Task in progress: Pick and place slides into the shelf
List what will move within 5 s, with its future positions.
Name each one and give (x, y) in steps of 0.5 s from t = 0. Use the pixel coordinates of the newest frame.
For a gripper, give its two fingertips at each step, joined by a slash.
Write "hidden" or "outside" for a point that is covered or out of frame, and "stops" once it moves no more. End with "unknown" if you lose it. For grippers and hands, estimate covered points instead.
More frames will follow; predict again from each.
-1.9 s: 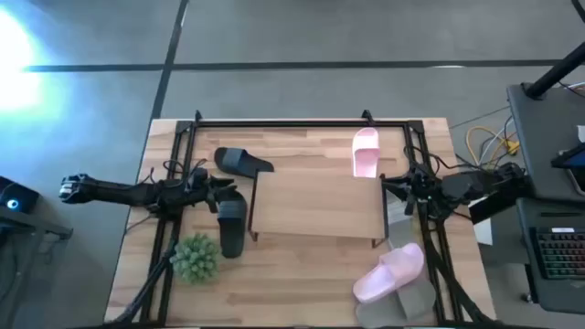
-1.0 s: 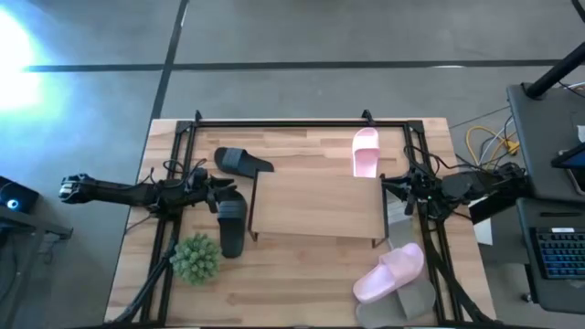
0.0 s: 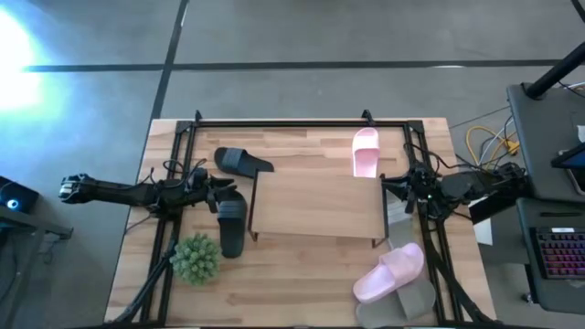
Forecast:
robot's right gripper: (382, 183)/(382, 180) (399, 174)/(397, 172) (402, 143)/(400, 143) (389, 155)/(387, 153) (387, 128)/(390, 125) (374, 125)/(382, 119) (371, 134)/(379, 124) (369, 145)/(374, 134) (367, 145)/(370, 134) (369, 150)/(371, 139) (368, 144)/(370, 137)

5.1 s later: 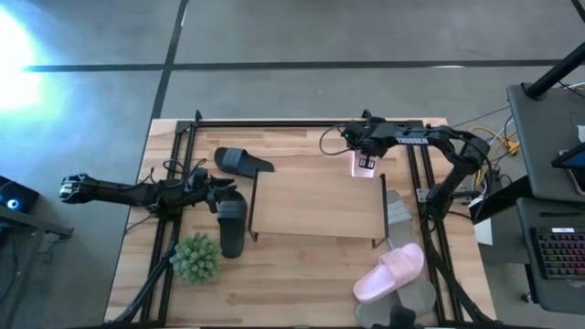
pink slide: (364, 154) (356, 144) (353, 133) (350, 147) (355, 199) (333, 259) (331, 264) (329, 270) (327, 272) (328, 270) (329, 267)
robot's right gripper: (369, 144)/(370, 139) (365, 130)/(365, 130) (357, 98)/(358, 98) (349, 129)/(349, 129) (345, 178)/(345, 177) (325, 235)/(325, 235) (335, 261)/(335, 261) (333, 254)/(333, 254) (333, 255)/(337, 249) (342, 271)/(347, 259) (376, 281)/(385, 272)

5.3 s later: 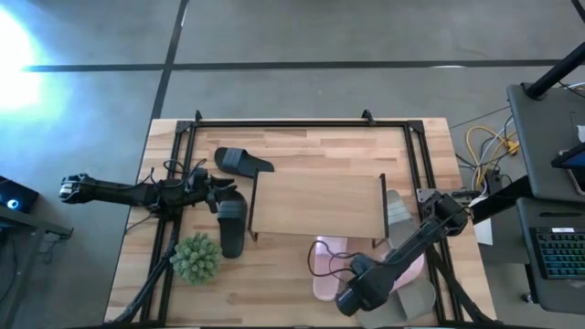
pink slide: (389, 273) (389, 273) (389, 273) (388, 273) (386, 274) (380, 279) (369, 285) (360, 286) (359, 275) (360, 271) (361, 269)
grey slide: (399, 222) (399, 222) (399, 222) (399, 222) (399, 224) (398, 230) (398, 235) stops
robot's right gripper: (381, 285)/(390, 276) (387, 288)/(397, 280) (395, 279)/(404, 271) (388, 269)/(396, 262) (402, 269)/(407, 264) (390, 280)/(390, 280) (361, 287)/(361, 287) (363, 265)/(363, 265) (364, 255)/(364, 255) (360, 253)/(360, 253) (363, 255)/(365, 249)

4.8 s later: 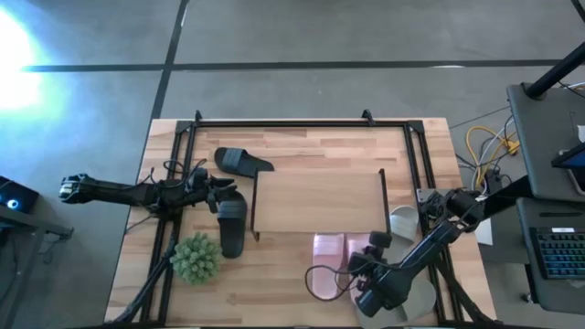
robot's right gripper: (362, 252)/(363, 249) (360, 263)/(363, 256) (368, 293)/(369, 290) (371, 310)/(371, 310) (370, 307)/(370, 307) (364, 297)/(364, 297) (351, 320)/(351, 320) (332, 315)/(332, 315) (326, 299)/(326, 299) (323, 288)/(324, 287) (326, 276)/(326, 276)

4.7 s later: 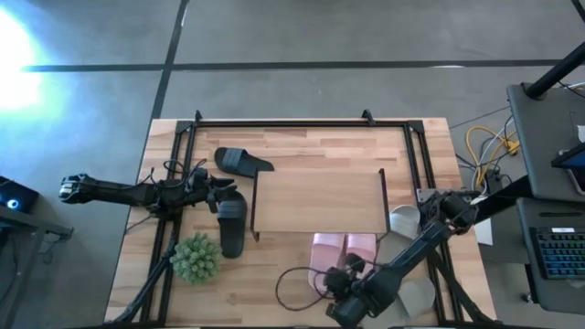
robot's left gripper: (234, 182)/(236, 187) (234, 182)/(236, 187) (234, 182)/(236, 187) (234, 182)/(236, 187) (234, 182)/(236, 187) (234, 180)/(236, 185) (220, 155)/(218, 157) (203, 134)/(203, 136) (230, 129)/(236, 137) (232, 155)/(237, 165) (222, 187)/(226, 198)
robot's right gripper: (331, 284)/(331, 284) (310, 274)/(310, 273) (302, 263)/(302, 262) (310, 278)/(310, 278) (319, 264)/(319, 264) (325, 227)/(325, 227) (359, 164)/(359, 164) (367, 147)/(367, 147) (364, 138)/(364, 138) (364, 136)/(364, 136) (365, 131)/(365, 131)

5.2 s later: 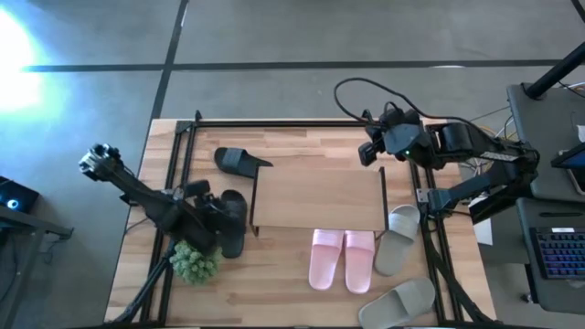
black slide: (232, 223) (232, 223) (232, 223) (232, 222) (231, 220) (232, 218) (231, 218) (226, 209) (219, 191) (230, 212) (252, 228)
robot's left gripper: (222, 205)/(225, 215) (220, 213)/(225, 222) (225, 218)/(230, 228) (224, 210)/(228, 219) (225, 206)/(230, 215) (228, 204)/(232, 212) (234, 204)/(236, 208) (222, 193)/(222, 193) (211, 174)/(211, 174) (228, 195)/(228, 195) (251, 209)/(251, 209)
robot's right gripper: (366, 128)/(366, 127) (366, 126)/(366, 126) (366, 126)/(366, 126) (366, 126)/(366, 126) (366, 127)/(366, 126) (366, 126)/(366, 126) (365, 127)/(366, 127) (365, 127)/(366, 127) (366, 127)/(366, 127) (365, 128)/(366, 128) (368, 144)/(368, 144)

